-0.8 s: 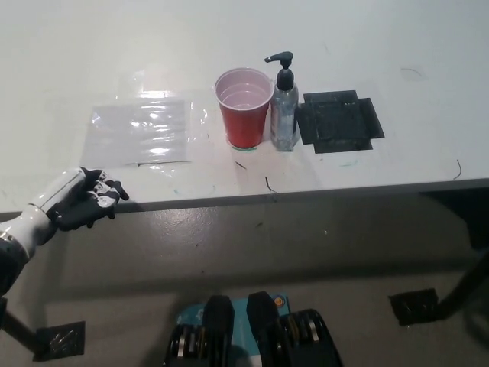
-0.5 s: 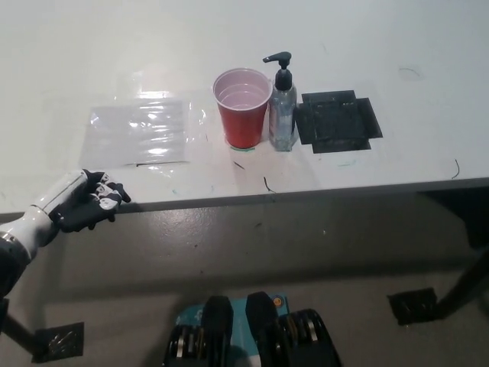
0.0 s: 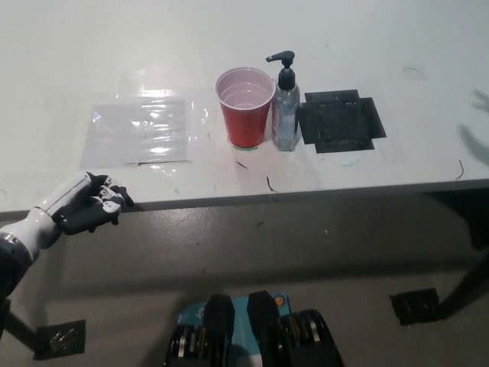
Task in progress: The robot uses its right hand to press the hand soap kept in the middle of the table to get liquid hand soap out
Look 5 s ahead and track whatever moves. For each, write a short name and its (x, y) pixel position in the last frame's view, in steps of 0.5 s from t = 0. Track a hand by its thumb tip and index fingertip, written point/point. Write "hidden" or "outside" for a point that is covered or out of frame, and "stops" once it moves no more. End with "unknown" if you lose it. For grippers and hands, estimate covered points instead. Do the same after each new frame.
left hand: (121, 200)/(132, 204) (124, 200)/(134, 204) (136, 188)/(138, 206) (141, 172)/(142, 210) (140, 169)/(145, 213) (143, 166)/(147, 211) (144, 160)/(149, 204) (146, 155)/(151, 198) stops
right hand: outside (310, 24)/(307, 0) (291, 52)/(281, 0) (269, 97)/(247, 17) (262, 127)/(226, 47) (271, 130)/(229, 55) (271, 132)/(232, 55) (258, 139)/(221, 59) (265, 141)/(224, 65) (286, 137)/(242, 67) (278, 137)/(237, 65)

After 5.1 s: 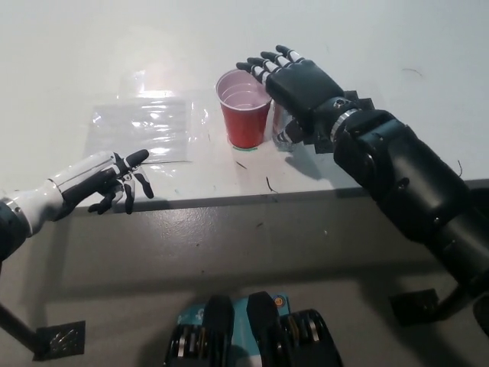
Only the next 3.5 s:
left hand: (147, 153)/(152, 197) (146, 155)/(150, 199) (140, 171)/(145, 214) (137, 180)/(141, 224) (131, 181)/(138, 225) (125, 180)/(133, 224) (121, 179)/(129, 223) (121, 178)/(130, 222)
right hand: (277, 138)/(236, 65) (273, 140)/(234, 66) (312, 65)/(299, 17) (359, 28)/(361, 0) (425, 92)/(444, 14) (471, 186)/(487, 103) (481, 246)/(487, 192) (480, 256)/(487, 209)

